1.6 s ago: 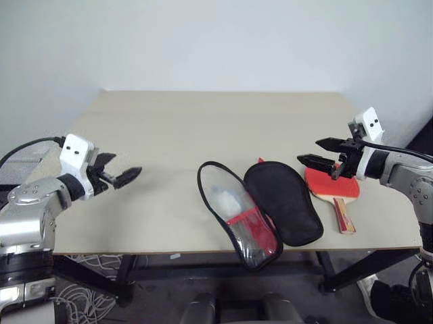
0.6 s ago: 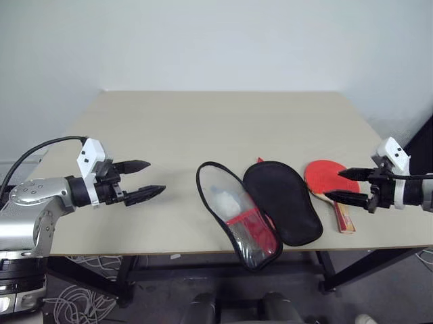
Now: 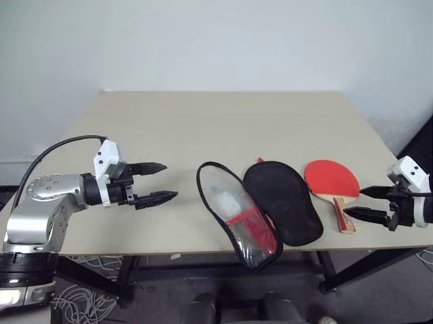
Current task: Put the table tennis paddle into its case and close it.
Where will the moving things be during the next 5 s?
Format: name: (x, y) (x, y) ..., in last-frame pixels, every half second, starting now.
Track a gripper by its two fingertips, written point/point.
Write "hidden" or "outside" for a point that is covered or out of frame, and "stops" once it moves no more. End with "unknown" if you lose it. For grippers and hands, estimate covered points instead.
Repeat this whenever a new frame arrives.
red table tennis paddle: (334, 188) (334, 187) (333, 185) (325, 180) (290, 170) (275, 192) stops
red and black paddle case: (260, 210) (259, 211) (258, 211) (257, 212) (257, 212) (257, 212) (257, 212) (257, 212) (266, 209) (277, 202) (281, 201)
left gripper: (179, 193)/(168, 167) (179, 194)/(169, 168) (180, 194)/(170, 168) (180, 194)/(171, 169) (180, 195)/(171, 169) (180, 196)/(170, 171) (180, 196)/(170, 171) (181, 197)/(171, 172) (217, 189)/(206, 162) (257, 188)/(245, 162) (276, 204)/(261, 187)
right gripper: (342, 210)/(359, 191) (339, 208)/(353, 194) (337, 206)/(347, 197) (328, 202)/(336, 198) (298, 197)/(307, 193) (283, 215)/(291, 209) (283, 219)/(294, 212) (297, 188)/(316, 172) (302, 165)/(324, 148) (314, 142)/(339, 127) (319, 132)/(345, 118)

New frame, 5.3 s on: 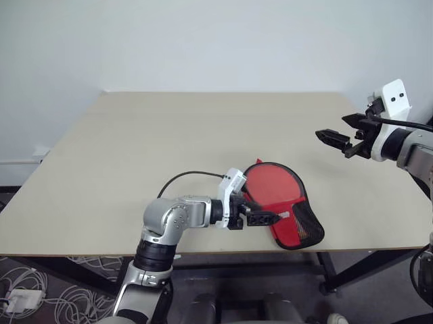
red table tennis paddle: (276, 194) (276, 194) (276, 194) (279, 194) (282, 195) (280, 196) (277, 205) (275, 215) (273, 218) stops
red and black paddle case: (281, 204) (281, 204) (281, 204) (285, 205) (288, 206) (286, 208) (282, 218) (280, 230) (273, 232) stops
blue and white plush zipper charm: hidden (221, 206) (225, 204) (231, 202) (234, 201) (231, 201) (225, 204) (222, 208) (216, 208) stops
left gripper: (282, 217)/(267, 207) (278, 238)/(268, 231) (291, 234)/(280, 227) (298, 228)/(287, 221) (295, 227)/(288, 223) (284, 233)/(280, 228) (275, 244)/(271, 240) (272, 256)/(268, 252) (261, 258)/(258, 254) (267, 258)/(262, 254) (258, 255)/(250, 248)
right gripper: (315, 132)/(341, 118) (307, 138)/(332, 124) (305, 138)/(331, 125) (302, 138)/(327, 126) (300, 138)/(327, 126) (300, 137)/(326, 124) (295, 139)/(321, 125) (288, 143)/(312, 128) (283, 143)/(307, 128) (279, 144)/(302, 130) (278, 144)/(300, 129)

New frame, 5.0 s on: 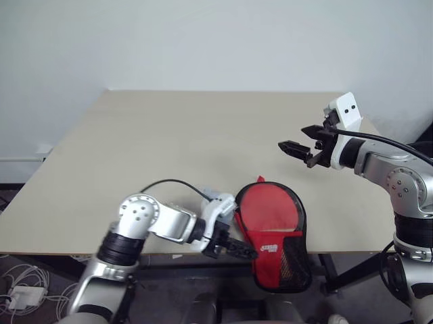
left gripper: (258, 255)/(250, 248) (293, 219)/(274, 196) (284, 233)/(272, 208) (271, 227)/(259, 205) (257, 222)/(246, 201) (258, 219)/(246, 199) (275, 222)/(263, 201) (288, 227)/(275, 205) (293, 202)/(277, 178) (232, 196)/(216, 171) (206, 199)/(191, 176)
right gripper: (278, 144)/(300, 129) (279, 138)/(303, 124) (279, 133)/(302, 119) (278, 134)/(301, 120) (278, 135)/(301, 120) (277, 133)/(299, 119) (275, 128)/(297, 114) (265, 124)/(284, 109) (252, 127)/(269, 111) (259, 153)/(270, 147) (253, 178)/(258, 175)

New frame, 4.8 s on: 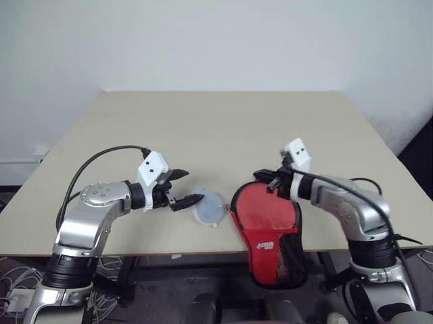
blue and white plush zipper charm: (210, 207) (210, 208) (210, 209) (212, 210) (211, 206) (211, 199) (212, 187) (212, 182) (211, 176) (223, 173) (240, 173)
left gripper: (205, 196)/(189, 173) (208, 203)/(192, 180) (211, 211)/(195, 188) (215, 217)/(200, 194) (213, 209)/(203, 196) (212, 199)/(205, 192) (213, 188)/(206, 179) (213, 182)/(207, 173) (213, 175)/(208, 167) (224, 173)/(220, 166) (241, 176)/(236, 169)
right gripper: (253, 173)/(259, 171) (252, 184)/(257, 181) (251, 194)/(255, 191) (249, 202)/(253, 199) stops

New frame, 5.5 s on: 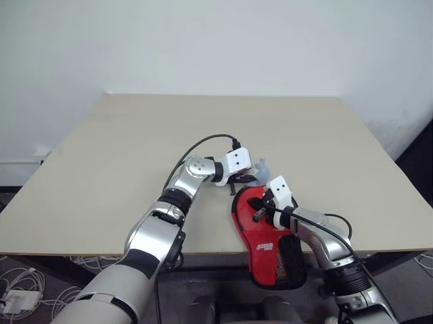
blue and white plush zipper charm: (256, 173) (259, 175) (254, 172) (244, 164) (245, 164) (244, 164) (244, 165) (240, 165) (252, 163) (263, 160) (274, 158)
left gripper: (257, 179)/(253, 171) (259, 176)/(257, 168) (256, 167)/(256, 153) (249, 146)/(238, 126) (237, 166)/(235, 164) (261, 195)/(259, 191) (264, 214)/(262, 211) stops
right gripper: (247, 201)/(251, 198) (247, 201)/(251, 198) (245, 201)/(249, 198) (246, 197)/(250, 195) (251, 174)/(256, 171) (247, 141)/(256, 136) (230, 156)/(244, 146) (231, 162)/(240, 156) (242, 161)/(250, 155) (253, 160)/(260, 155) (264, 159)/(270, 154)

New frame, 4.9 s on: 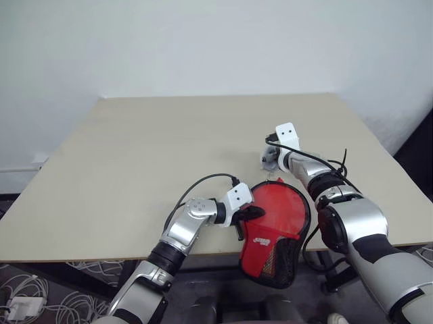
red table tennis paddle: (276, 218) (277, 218) (278, 218) (279, 218) (280, 219) (283, 220) (289, 222) stops
red and black paddle case: (275, 232) (275, 232) (276, 232) (277, 233) (279, 233) (282, 234) (286, 236) stops
blue and white plush zipper charm: (272, 159) (274, 158) (275, 158) (279, 159) (289, 162) (313, 171) (337, 185) (348, 193) (348, 194) (349, 195) (352, 198)
left gripper: (266, 213)/(264, 211) (269, 212)/(267, 209) (273, 211)/(271, 208) (276, 210)/(274, 207) (279, 210)/(277, 207) (282, 212)/(280, 210) (285, 215)/(283, 213) stops
right gripper: (262, 159)/(269, 155) (264, 158)/(270, 154) (265, 159)/(272, 154) (270, 160)/(276, 155) (279, 163)/(285, 158) (303, 172)/(310, 167) (327, 187)/(333, 180) (338, 192)/(348, 185) (336, 182)/(354, 172) (332, 165)/(351, 152) (353, 180)/(371, 165)

